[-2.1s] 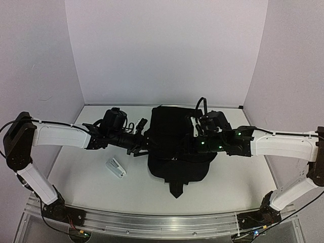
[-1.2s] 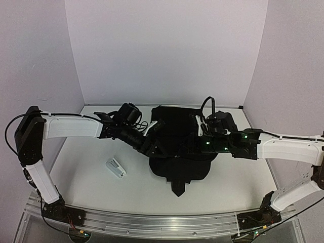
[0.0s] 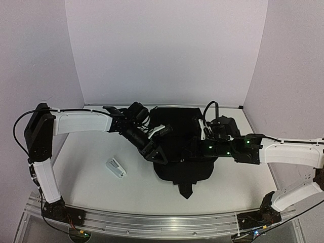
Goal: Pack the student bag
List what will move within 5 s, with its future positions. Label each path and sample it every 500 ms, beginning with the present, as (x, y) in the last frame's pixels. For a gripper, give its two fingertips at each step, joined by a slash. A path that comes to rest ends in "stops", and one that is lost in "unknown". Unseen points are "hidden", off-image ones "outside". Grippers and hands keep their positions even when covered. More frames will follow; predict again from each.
robot's left gripper: (161, 157)/(167, 163) (166, 167)/(169, 170) (169, 162)/(173, 167) (167, 147)/(178, 150) (180, 154)/(189, 154) (178, 161)/(187, 159) (182, 163)/(186, 162) (184, 165)/(184, 165) (184, 162)/(184, 162) (173, 155)/(174, 155) (159, 143)/(159, 143)
robot's right gripper: (181, 148)/(181, 148) (182, 150)/(182, 150) (182, 151)/(182, 151) (180, 145)/(188, 148) (200, 138)/(214, 145) (208, 140)/(222, 147) (211, 143)/(225, 151) (215, 156)/(224, 163) (215, 160)/(218, 162) (218, 155)/(218, 155) (221, 150)/(221, 150)

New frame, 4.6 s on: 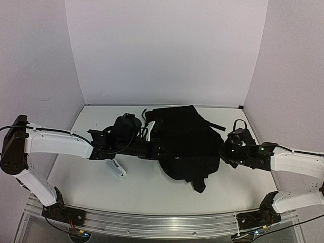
black backpack: (185, 143) (184, 143) (183, 142) (182, 142) (181, 142) (180, 141) (175, 139) (174, 138) (174, 139) (175, 142) (168, 143)
robot's left gripper: (170, 152)/(170, 152) (152, 140)/(152, 140) (153, 140)/(154, 140) (153, 138)/(154, 138) (153, 138)/(153, 138) (147, 134)/(147, 134) (140, 123)/(140, 123) (143, 124)/(143, 124) (141, 123)/(141, 123) (138, 118)/(138, 118) (141, 116)/(141, 116)
robot's right gripper: (220, 151)/(220, 151) (221, 149)/(221, 149) (212, 132)/(226, 138) (162, 148)/(178, 140) (162, 153)/(167, 149) (165, 153)/(165, 153) (169, 159)/(171, 158) (143, 154)/(159, 143) (153, 151)/(153, 150) (155, 154)/(155, 154) (154, 153)/(154, 153)

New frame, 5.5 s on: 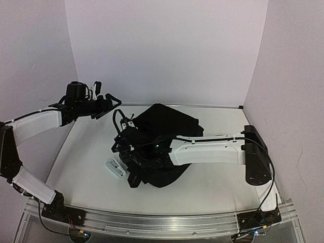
robot's left gripper: (110, 110)/(120, 103) (102, 138)/(113, 127) (117, 156)/(128, 146) (122, 155)/(124, 153) (127, 135)/(128, 134) (139, 118)/(143, 117) (114, 115)/(127, 109) (121, 144)/(131, 136) (128, 152)/(135, 146) (130, 153)/(130, 153) (129, 154)/(129, 153)
robot's right gripper: (127, 145)/(128, 144) (117, 128)/(139, 123) (181, 112)/(200, 113) (190, 121)/(196, 122) (199, 134)/(199, 134) (179, 162)/(182, 162) (172, 143)/(188, 144) (160, 156)/(169, 156) (154, 157)/(160, 156) (162, 151)/(162, 151) (178, 132)/(178, 132)

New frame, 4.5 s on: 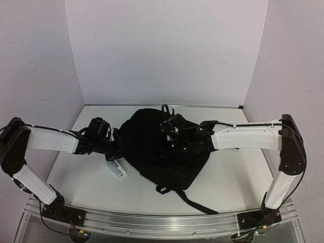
black backpack: (165, 147) (165, 147) (165, 147) (165, 147) (165, 147) (165, 147) (162, 146) (157, 143) stops
robot's left gripper: (130, 153)/(130, 153) (129, 154)/(129, 153) (129, 153)/(129, 153) (121, 148)/(135, 143) (150, 136)/(166, 140) (150, 138)/(164, 144) (154, 139)/(155, 139) (156, 139)/(156, 139) (151, 139)/(151, 138) stops
robot's right gripper: (163, 150)/(163, 150) (179, 131)/(179, 131) (183, 125)/(183, 125) (186, 122)/(200, 123) (193, 138)/(208, 141) (191, 140)/(201, 142) (194, 139)/(194, 139) (187, 124)/(188, 124) (176, 114)/(192, 114) (158, 129)/(171, 129) (163, 132)/(170, 132)

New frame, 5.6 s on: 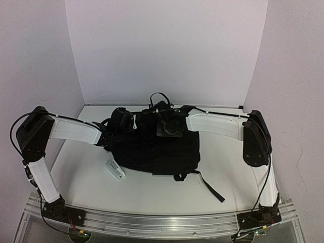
pale blue stapler: (115, 169) (115, 169) (115, 169) (115, 169) (115, 169) (125, 156) (135, 141) (145, 126) hidden hidden hidden
robot's left gripper: (152, 139)/(152, 138) (151, 137)/(156, 134) (110, 148)/(126, 137) (102, 176)/(119, 164) (108, 174)/(121, 166) (111, 169)/(118, 165) (106, 151)/(113, 147) (141, 124)/(147, 122) (152, 135)/(157, 133) (160, 130)/(165, 127) (161, 132)/(167, 127)
robot's right gripper: (169, 130)/(169, 130) (171, 122)/(171, 122) (170, 121)/(170, 121) (169, 122)/(169, 122) (168, 123)/(168, 123) (167, 124)/(167, 124) (165, 124)/(165, 124) (161, 127)/(161, 127) (163, 125)/(163, 125) stops

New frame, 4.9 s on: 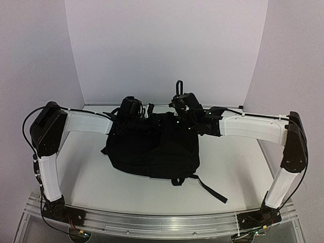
robot's left gripper: (164, 130)/(168, 126) (136, 124)/(148, 116) (120, 124)/(136, 116) (118, 124)/(134, 115) (117, 127)/(133, 119) (118, 129)/(134, 120) (121, 131)/(137, 123) (133, 124)/(148, 116) (145, 121)/(155, 116) (153, 120)/(155, 118) (155, 118)/(156, 117)
robot's right gripper: (165, 124)/(165, 124) (164, 125)/(164, 125) (151, 131)/(160, 132) (148, 109)/(160, 110) (150, 121)/(156, 120) (154, 116)/(155, 116) (154, 121)/(156, 120) (156, 121)/(156, 121) (156, 123)/(156, 123) (156, 125)/(156, 125) (160, 129)/(160, 129)

